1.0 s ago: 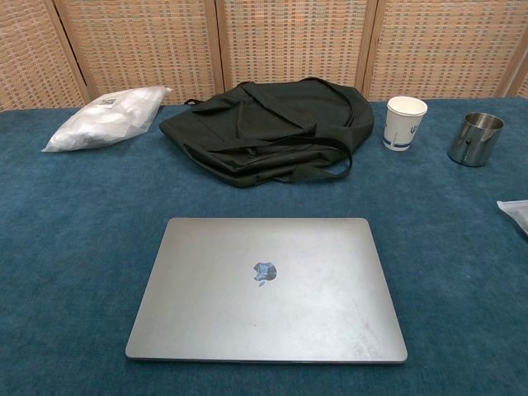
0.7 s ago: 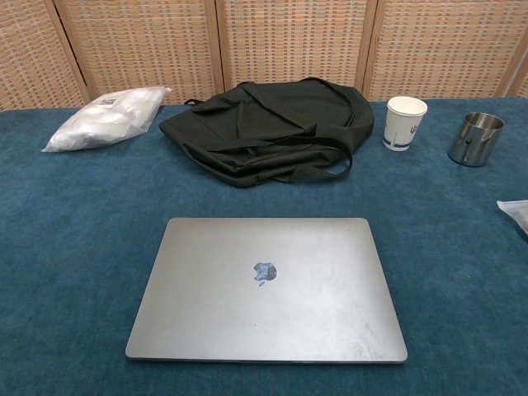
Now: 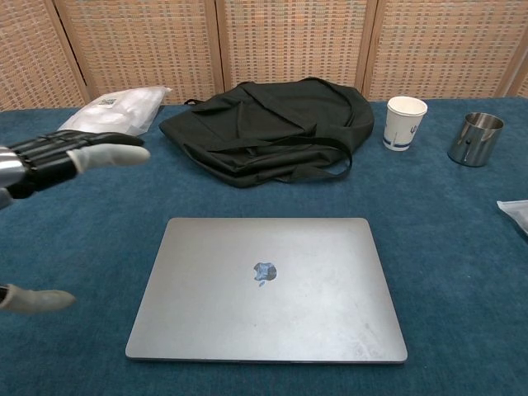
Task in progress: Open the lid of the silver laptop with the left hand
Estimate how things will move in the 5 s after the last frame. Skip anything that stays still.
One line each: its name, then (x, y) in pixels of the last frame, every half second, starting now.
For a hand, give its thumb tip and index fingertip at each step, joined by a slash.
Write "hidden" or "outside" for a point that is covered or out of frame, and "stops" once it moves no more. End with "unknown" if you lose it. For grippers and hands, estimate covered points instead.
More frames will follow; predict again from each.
silver laptop: (266, 287) (266, 287) (266, 287) (268, 285) (270, 280) (274, 260) (279, 239) (282, 228) (279, 220) (276, 215) (276, 215)
left hand: (73, 299)/(148, 154) (184, 344)/(273, 225) (228, 372)/(318, 269) (243, 370)/(325, 277) (259, 357)/(332, 276) (262, 310)/(323, 238) (270, 246)/(317, 178) (275, 197)/(313, 131) (261, 172)/(297, 106) (251, 165)/(287, 100) (248, 164)/(283, 101)
right hand: outside outside outside outside outside outside outside outside (497, 235)/(438, 231) (439, 266)/(381, 273) (411, 285)/(357, 298)

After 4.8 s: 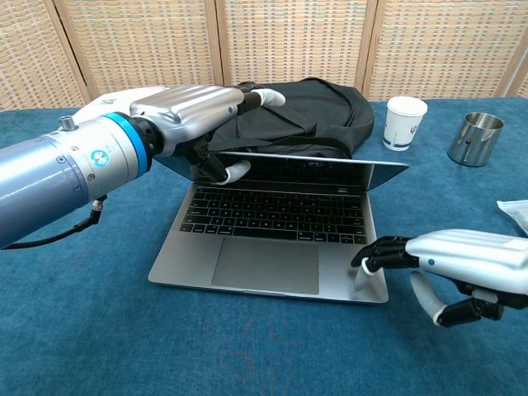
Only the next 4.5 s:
silver laptop: (276, 215) (276, 215) (276, 197) (277, 185) (277, 180) stops
left hand: (248, 165)/(284, 101) (247, 163)/(282, 101) (246, 130)/(273, 70) (227, 107)/(247, 53) (214, 92)/(229, 40) (213, 85)/(225, 35) (213, 71)/(227, 18) (157, 2)/(175, 0) outside outside
right hand: (414, 276)/(359, 288) (408, 295)/(356, 309) (409, 298)/(357, 311) (407, 292)/(355, 306) (409, 289)/(358, 302) (411, 286)/(360, 301) (414, 268)/(361, 280) (474, 143)/(408, 150) outside outside

